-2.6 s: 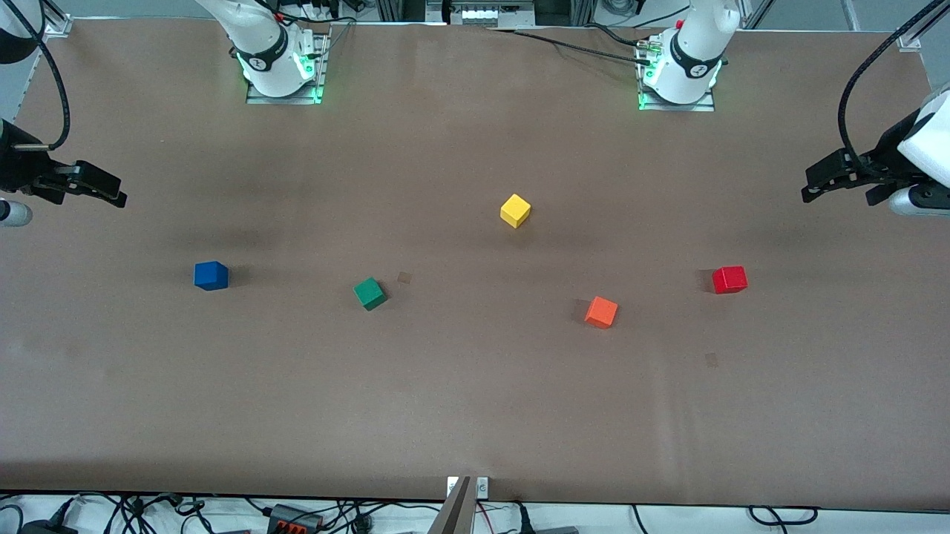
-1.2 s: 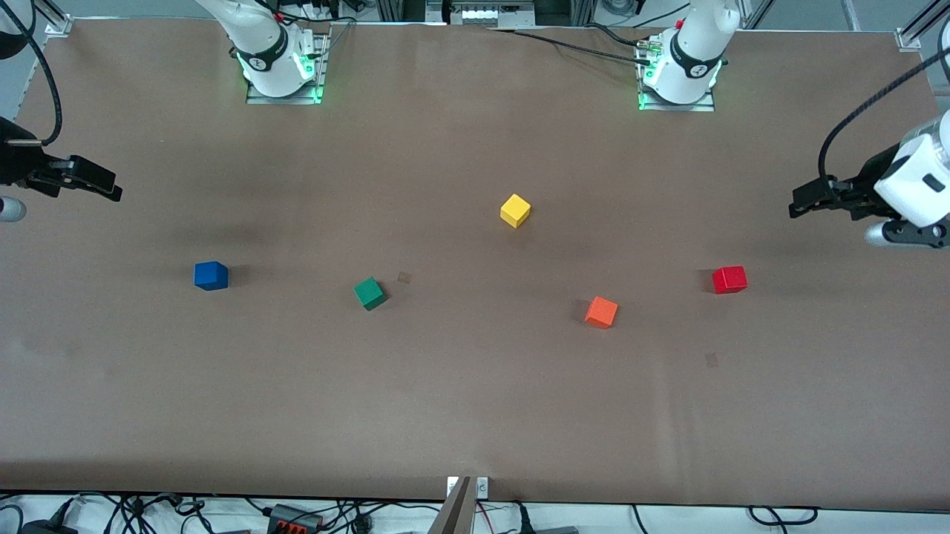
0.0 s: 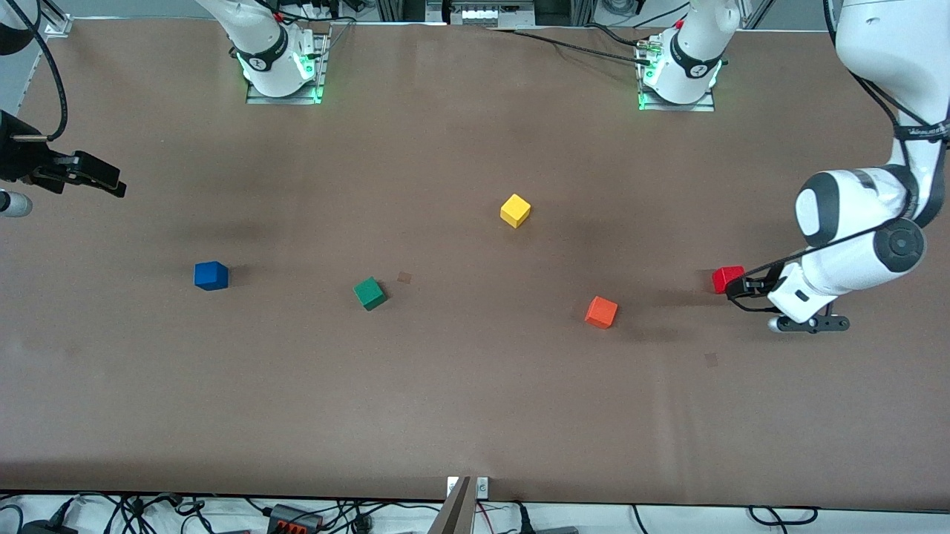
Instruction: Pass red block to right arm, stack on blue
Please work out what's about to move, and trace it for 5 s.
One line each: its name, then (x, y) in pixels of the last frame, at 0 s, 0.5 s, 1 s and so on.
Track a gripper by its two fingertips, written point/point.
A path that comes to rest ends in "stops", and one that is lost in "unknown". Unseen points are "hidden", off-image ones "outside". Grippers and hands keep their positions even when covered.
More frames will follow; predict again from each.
red block: (729, 279) (729, 279) (730, 279) (736, 276) (729, 264) (690, 245) (652, 226) (591, 229) (503, 262) (440, 257) (416, 251)
robot's left gripper: (729, 296)/(771, 295) (721, 285)/(759, 284) (718, 281)/(749, 280) (723, 283)/(745, 282) (733, 261)/(757, 263) (717, 247)/(739, 260) (668, 207)/(680, 232) (577, 213)/(577, 247) (489, 254)/(494, 290) (430, 246)/(438, 281) (403, 235)/(413, 268)
robot's right gripper: (64, 188)/(121, 192) (64, 198)/(121, 201) (66, 200)/(122, 203) (73, 190)/(128, 193) (73, 191)/(128, 194) (169, 215)/(210, 213) (275, 237)/(296, 232) (326, 242)/(318, 240) (341, 251)/(326, 251) (352, 255)/(339, 254) (357, 274)/(345, 277)

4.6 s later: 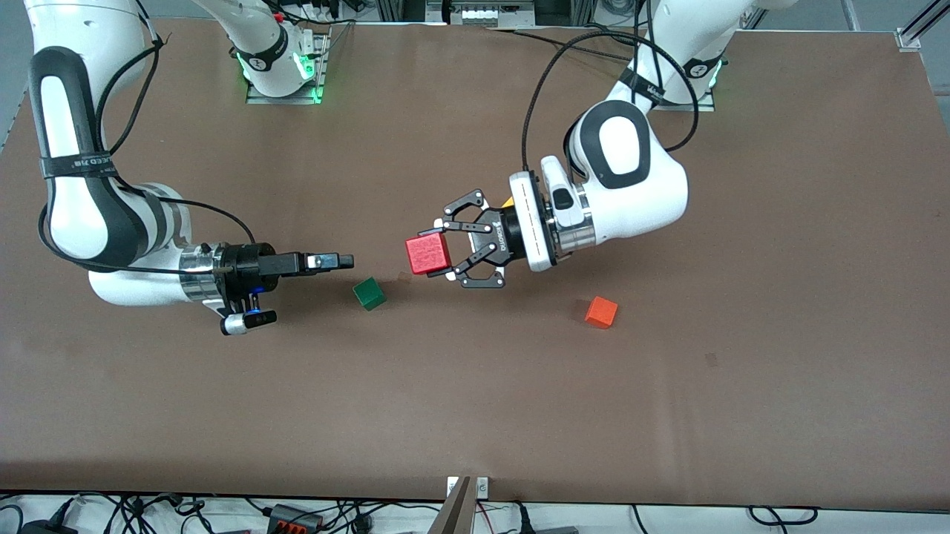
red block: (427, 254) (414, 251) (408, 249) (409, 249) (410, 250) (411, 252) (414, 255) (415, 257) (394, 268) (342, 272) (281, 269)
robot's left gripper: (420, 240)/(428, 275) (400, 234)/(410, 267) (399, 237)/(408, 269) (398, 237)/(407, 269) (399, 237)/(408, 270) (400, 239)/(409, 271) (403, 242)/(413, 274) (412, 237)/(427, 289) (490, 243)/(492, 300) (608, 201)/(595, 254) (683, 177)/(685, 226)
robot's right gripper: (354, 260)/(341, 259) (361, 274)/(350, 277) (387, 265)/(380, 268) (405, 251)/(399, 256) (409, 244)/(402, 250) (413, 248)/(404, 255) (420, 247)/(414, 251) (421, 248)/(416, 252) (411, 251)/(409, 254) (332, 274)/(339, 271) (273, 266)/(289, 262)

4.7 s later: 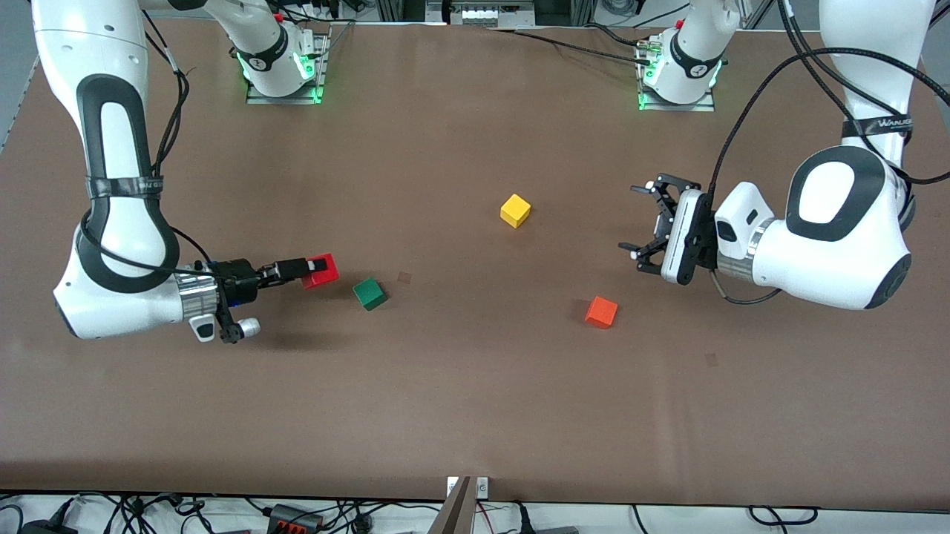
red block: (319, 270) (259, 269) (206, 265) (194, 266) stops
robot's left gripper: (633, 189)/(622, 241) (705, 169)/(720, 216) (711, 185)/(761, 216) (777, 196)/(835, 194) (803, 185)/(861, 184) (799, 176)/(857, 175) (803, 180)/(861, 179) (805, 181)/(863, 179) (802, 183)/(861, 182) (801, 192)/(860, 191) (802, 192)/(862, 191)
robot's right gripper: (312, 268)/(323, 263) (250, 265)/(267, 261) (186, 264)/(209, 259) (179, 266)/(204, 261) (179, 264)/(203, 259) (178, 264)/(202, 260) (180, 264)/(204, 260) (177, 265)/(205, 262) (159, 266)/(201, 261) (105, 249)/(156, 246) (66, 238)/(121, 238)

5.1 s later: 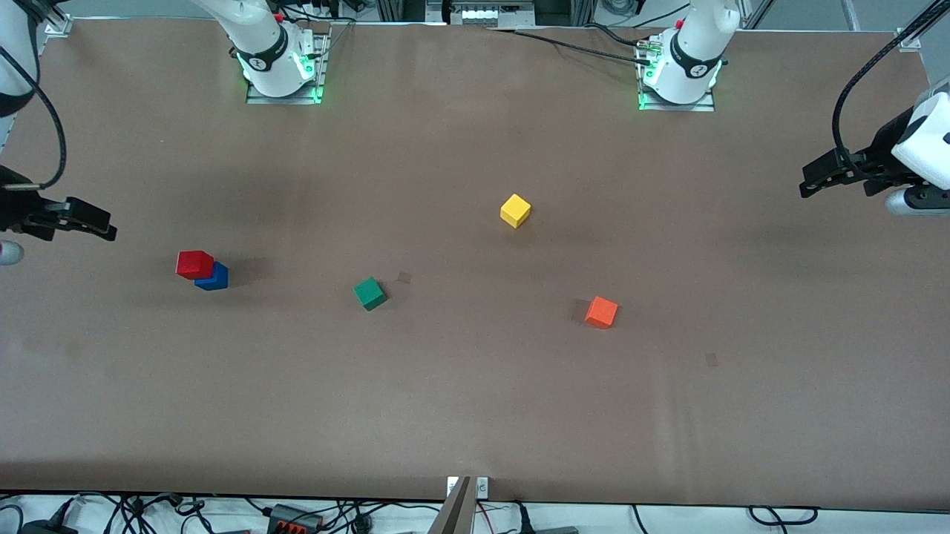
robot's right gripper: (55, 235)/(112, 235) (26, 231)/(86, 233) outside/(59, 232) (13, 227)/(74, 231) (40, 208)/(97, 213) (27, 202)/(87, 207) (30, 199)/(89, 204) (40, 200)/(100, 204) (54, 204)/(113, 207) stops

